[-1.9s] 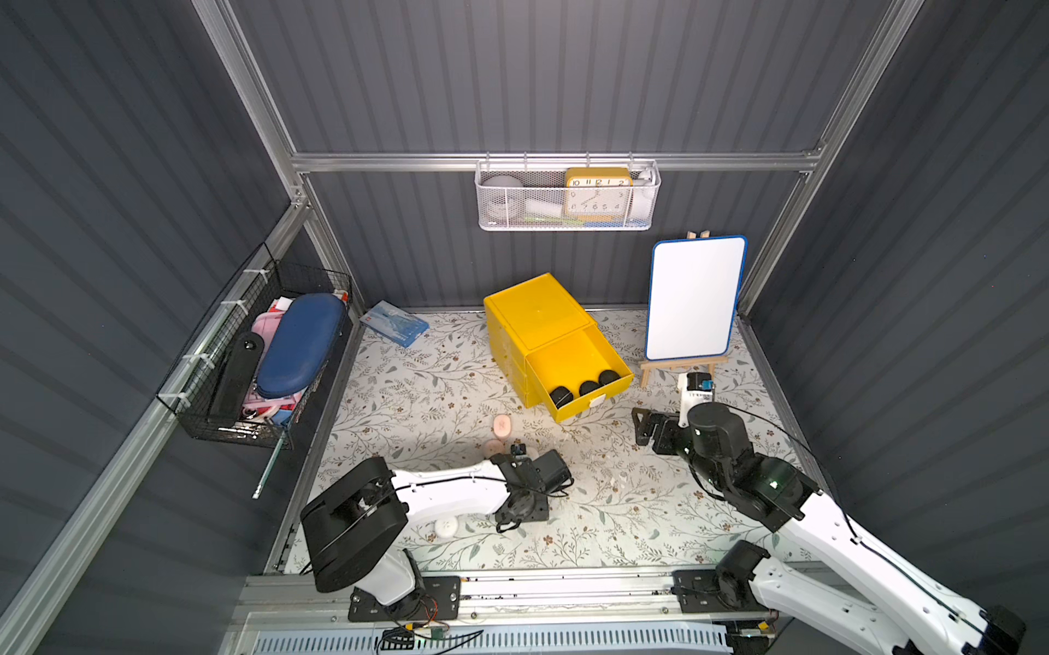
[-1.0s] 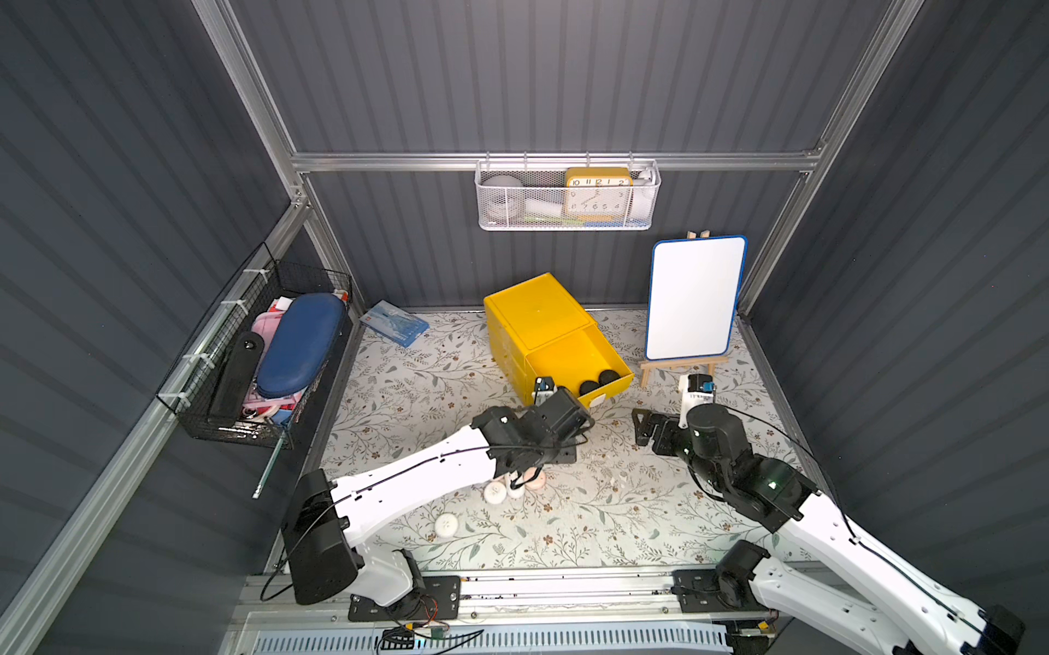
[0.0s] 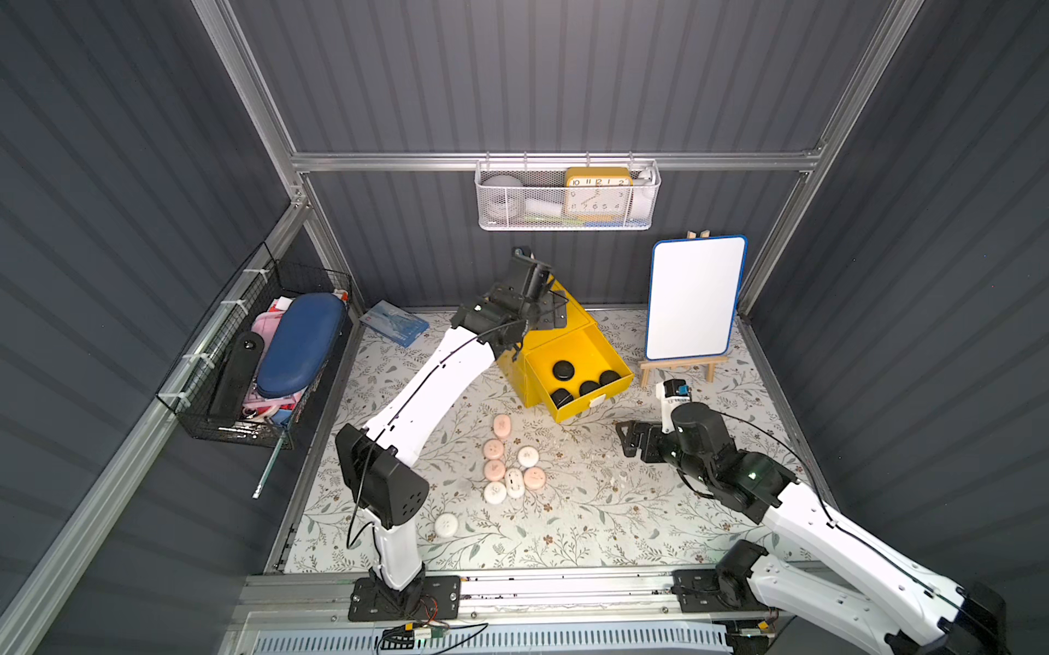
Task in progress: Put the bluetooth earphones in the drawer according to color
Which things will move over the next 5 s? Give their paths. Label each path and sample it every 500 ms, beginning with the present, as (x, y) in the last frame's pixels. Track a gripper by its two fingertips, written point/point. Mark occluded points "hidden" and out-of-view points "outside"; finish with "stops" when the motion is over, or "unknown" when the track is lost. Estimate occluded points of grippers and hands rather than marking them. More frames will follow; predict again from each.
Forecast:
yellow drawer with white handle: (579, 373) (579, 373) (573, 365) (555, 341) (546, 329) (543, 324) stops
robot's left gripper: (512, 305)/(556, 304) (476, 299)/(513, 293) (485, 308)/(517, 303) (487, 309)/(517, 305) (490, 317)/(521, 313) stops
robot's right gripper: (618, 425)/(655, 424) (611, 419)/(632, 417) (595, 383)/(609, 384) (568, 350)/(579, 353) (588, 357)/(598, 361) (564, 347)/(568, 349) (568, 359)/(572, 361) (563, 357)/(570, 361) (556, 368)/(571, 376) (551, 362)/(562, 368) (552, 362)/(560, 367)

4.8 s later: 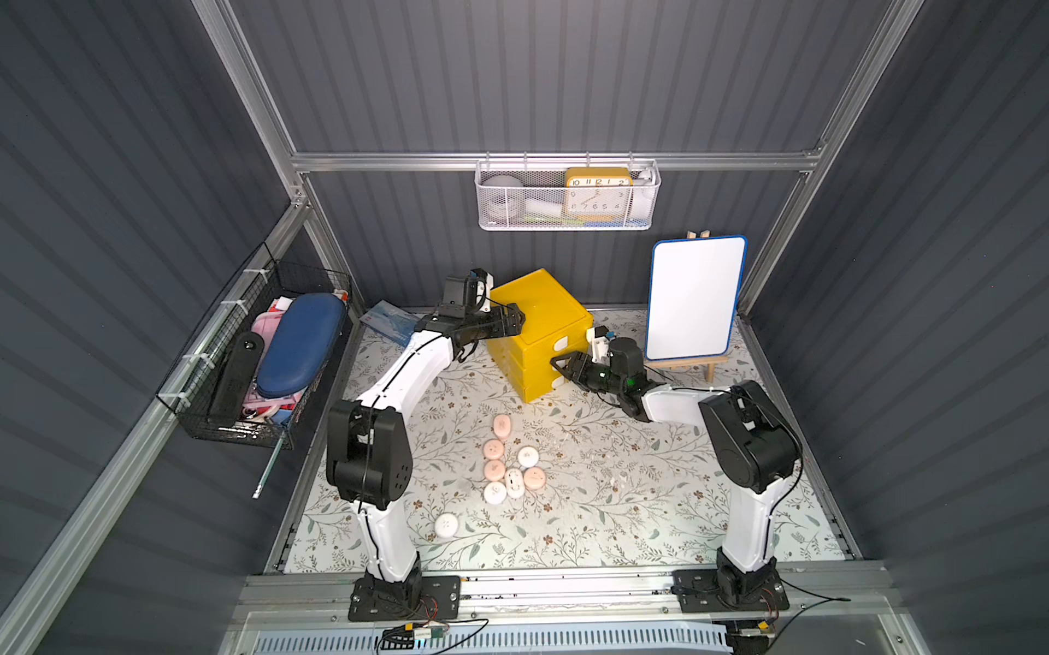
yellow drawer with white handle: (538, 342) (548, 355) (559, 367) (568, 378) stops
robot's left gripper: (490, 323)/(523, 320) (490, 323)/(523, 320) (490, 324)/(523, 320) (489, 324)/(522, 320) (483, 332)/(518, 329) (463, 369)/(500, 363) (463, 434)/(497, 426) (478, 437)/(513, 431) (489, 427)/(512, 425) (491, 423)/(507, 422) (542, 380)/(559, 381)
robot's right gripper: (551, 362)/(561, 367) (553, 362)/(561, 367) (570, 382)/(577, 386) (585, 406)/(593, 409) (589, 410)/(605, 413) (603, 422)/(629, 424) (629, 430)/(660, 438) (636, 431)/(669, 441) stops

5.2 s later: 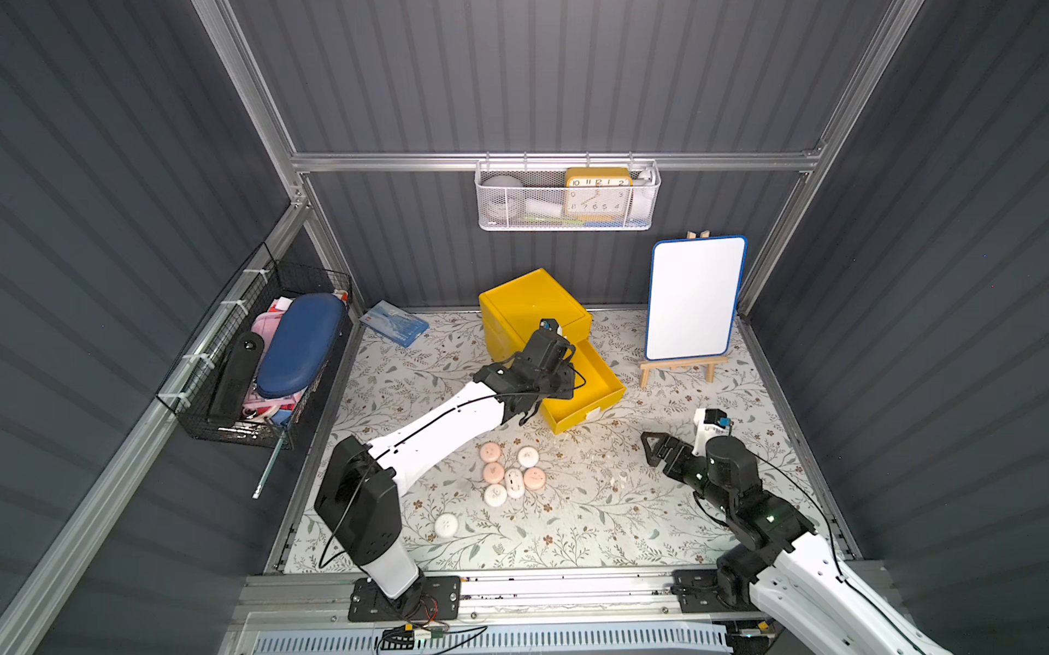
robot's left gripper: (554, 372)/(571, 374) (542, 384)/(577, 387) (513, 398)/(555, 400) (479, 429)/(517, 422) (478, 442)/(508, 434) (474, 450)/(498, 444) (476, 448)/(497, 443) (486, 424)/(522, 419) (472, 452)/(511, 445) (481, 453)/(500, 450) (510, 420)/(530, 419)
robot's right gripper: (643, 435)/(674, 446) (634, 441)/(664, 446) (621, 455)/(645, 453) (617, 456)/(641, 453) (620, 458)/(645, 457) stops

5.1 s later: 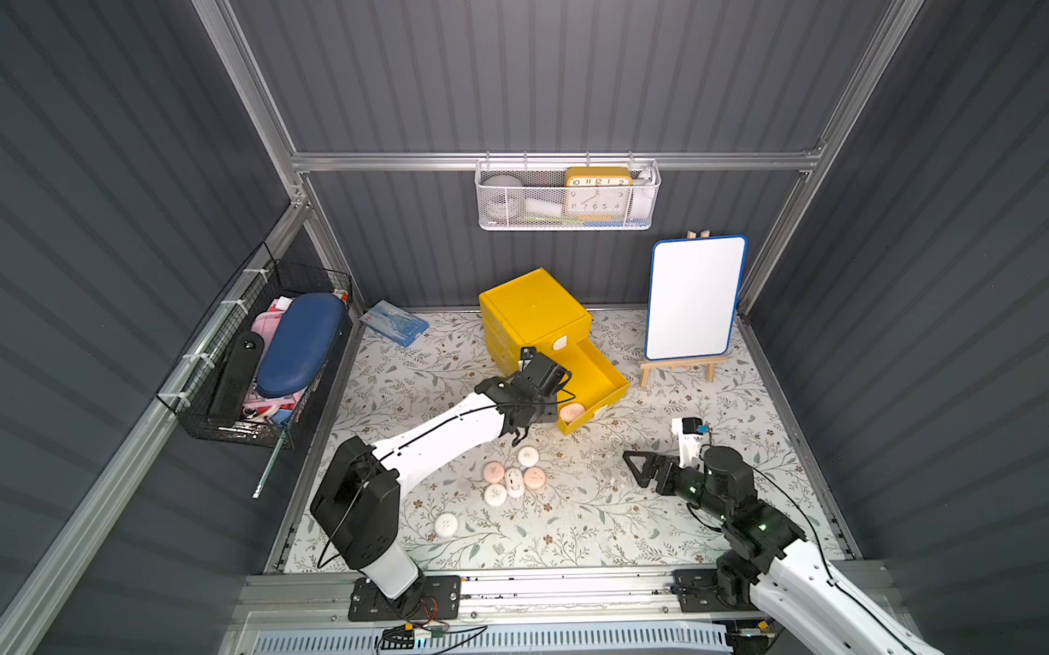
pink earphone case: (493, 472) (493, 472) (493, 472) (493, 472) hidden hidden hidden hidden hidden hidden (579, 393)
robot's left gripper: (527, 403)/(548, 403) (572, 373)/(592, 376) (560, 371)/(601, 376) (512, 421)/(553, 422) (477, 464)/(513, 456) (479, 473)/(507, 467) (479, 473)/(504, 468) (481, 472)/(502, 467) (499, 432)/(520, 428) (548, 374)/(569, 373) (550, 356)/(590, 356)

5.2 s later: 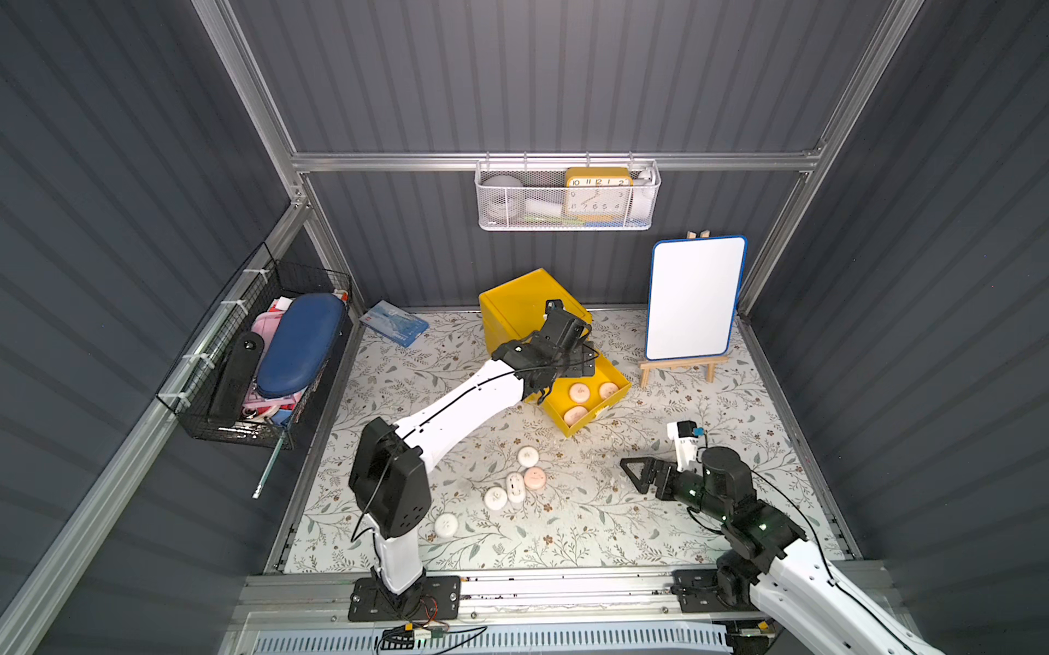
pink earphone case: (534, 478) (534, 478) (534, 478) (534, 478) hidden hidden (554, 416) hidden hidden hidden (594, 376)
robot's left gripper: (545, 353)/(587, 354) (512, 394)/(553, 395) (472, 405)/(510, 399) (464, 403)/(501, 395) (464, 403)/(501, 396) (463, 404)/(500, 397) (458, 403)/(496, 395) (459, 404)/(497, 396) (471, 374)/(508, 365) (479, 315)/(516, 304) (470, 316)/(506, 306)
robot's right gripper: (622, 462)/(647, 463) (620, 464)/(644, 464) (575, 468)/(601, 460) (536, 482)/(558, 468) (523, 487)/(546, 472) (528, 473)/(545, 462) (558, 400)/(576, 397) (579, 363)/(606, 365) (595, 387)/(623, 388) (614, 430)/(639, 432) (621, 415)/(643, 421)

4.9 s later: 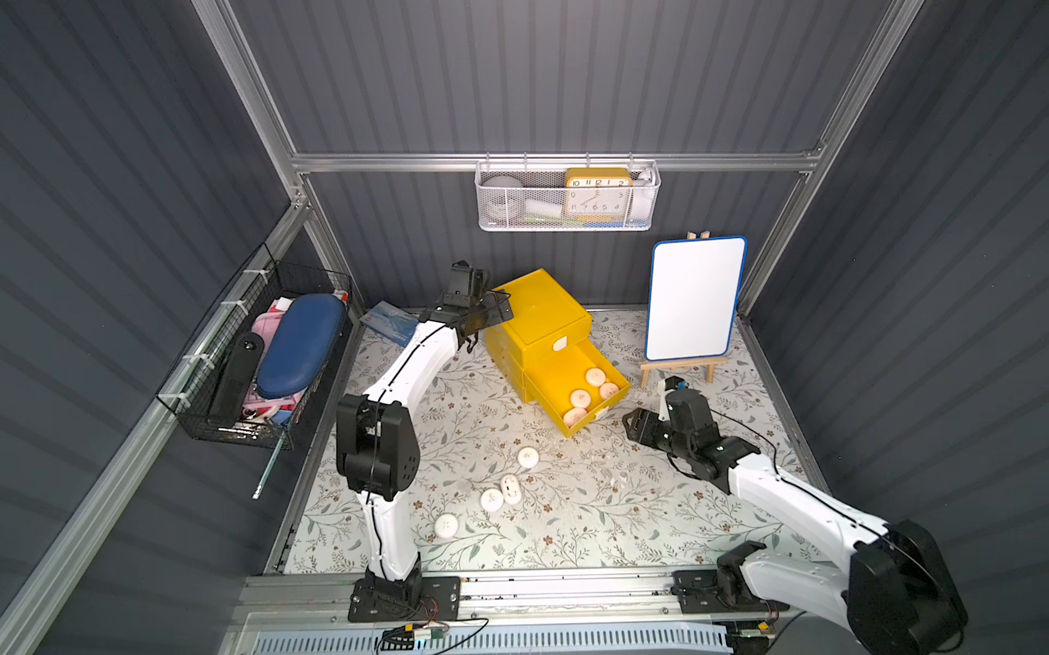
pink earphone case: (574, 416) (567, 410) (561, 405) (550, 391) (547, 388) (544, 384) hidden hidden hidden hidden hidden
pink earphone case: (608, 390) (603, 385) (598, 381) (589, 371) (587, 368) (584, 364) hidden hidden hidden hidden hidden
pink earphone case: (580, 398) (577, 394) (574, 390) (568, 381) (566, 378) (562, 375) hidden hidden hidden hidden hidden
pink earphone case: (595, 377) (591, 372) (586, 368) (578, 358) (577, 355) (574, 352) hidden hidden hidden hidden hidden
yellow drawer with white handle: (577, 385) (573, 381) (568, 377) (560, 368) (557, 365) (554, 361) (543, 348) (538, 343) stops
robot's right gripper: (624, 418)/(647, 423) (593, 391)/(610, 397) (605, 406)/(621, 413) (579, 377)/(587, 383) (603, 403)/(613, 408) (574, 376)/(582, 381) (576, 376)/(581, 379) (563, 365)/(568, 368) (569, 381)/(574, 386) (565, 389)/(576, 397) (552, 378)/(565, 386)

